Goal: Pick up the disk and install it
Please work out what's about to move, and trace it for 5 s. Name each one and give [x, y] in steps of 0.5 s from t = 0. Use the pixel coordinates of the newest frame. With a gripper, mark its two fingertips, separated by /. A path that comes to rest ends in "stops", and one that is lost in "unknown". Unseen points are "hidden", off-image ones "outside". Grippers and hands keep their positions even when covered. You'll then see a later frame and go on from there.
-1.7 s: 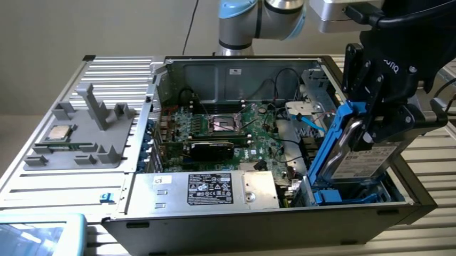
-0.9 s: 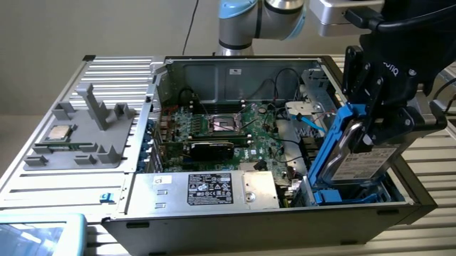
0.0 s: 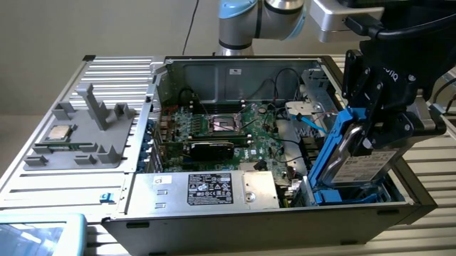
hard disk in blue caddy: [360, 151] [359, 151] [358, 151] [357, 151] [356, 152] [355, 153] [354, 155] [353, 156] stops
gripper: [350, 134]/[360, 151] [350, 134]/[359, 151] [349, 135]/[358, 151] [349, 134]/[358, 151] [348, 135]/[357, 151] [347, 136]/[355, 153] [347, 137]/[355, 154] [345, 138]/[353, 155] [344, 139]/[352, 156] stops

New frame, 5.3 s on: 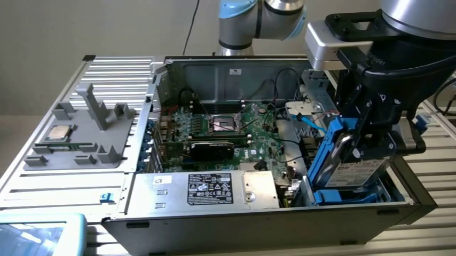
hard disk in blue caddy: [350, 159] [343, 175] [334, 197] stops
gripper: [342, 140]/[350, 157] [342, 139]/[351, 158] [342, 139]/[351, 158] [343, 139]/[352, 158] [343, 139]/[352, 158] [343, 139]/[352, 158] [343, 139]/[352, 158] [344, 139]/[353, 158] [349, 137]/[358, 156] [355, 135]/[365, 154] [363, 133]/[374, 152]

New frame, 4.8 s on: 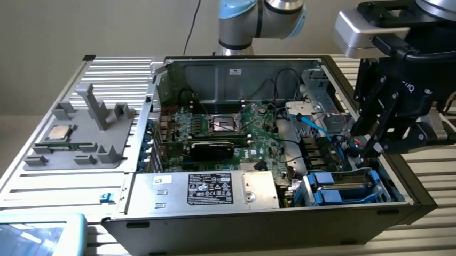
gripper: [360, 134]/[370, 153] [369, 132]/[380, 151] [378, 131]/[390, 150] [387, 128]/[401, 151] [388, 126]/[405, 152] [383, 126]/[398, 150] [376, 126]/[391, 149] [371, 127]/[385, 150] [364, 126]/[376, 148] [360, 129]/[371, 151] [357, 131]/[367, 153]

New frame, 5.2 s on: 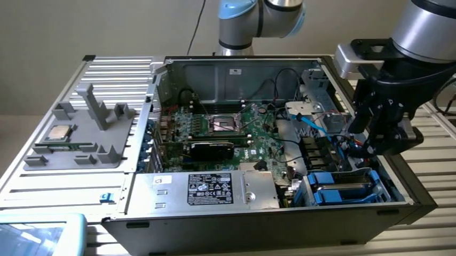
gripper: [355, 132]/[365, 154] [350, 132]/[358, 154] [347, 133]/[355, 155] [348, 133]/[354, 155] [348, 134]/[353, 156] [349, 135]/[352, 156] [347, 136]/[350, 157] [347, 136]/[349, 157] [347, 141]/[349, 153] [348, 139]/[350, 151] [351, 137]/[353, 149]

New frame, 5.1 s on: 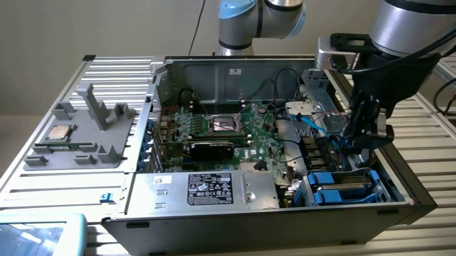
gripper: [351, 137]/[353, 149] [351, 139]/[353, 150] [351, 141]/[353, 153] [348, 143]/[350, 155] [345, 146]/[346, 158] [345, 146]/[347, 158] [345, 145]/[347, 159] [347, 138]/[351, 161] [351, 131]/[356, 157] [356, 126]/[361, 153] [361, 122]/[367, 148]

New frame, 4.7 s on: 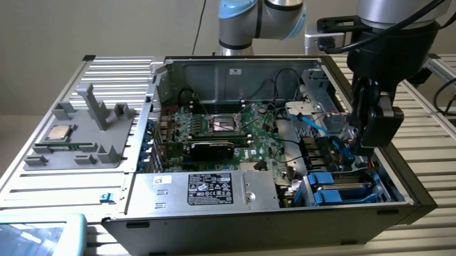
gripper: [358, 125]/[363, 151] [363, 122]/[369, 149] [363, 122]/[370, 150] [363, 122]/[370, 150] [363, 122]/[370, 150] [364, 124]/[370, 153] [360, 126]/[367, 155] [357, 126]/[366, 155] [357, 127]/[366, 157] [357, 129]/[366, 160] [355, 132]/[365, 164]

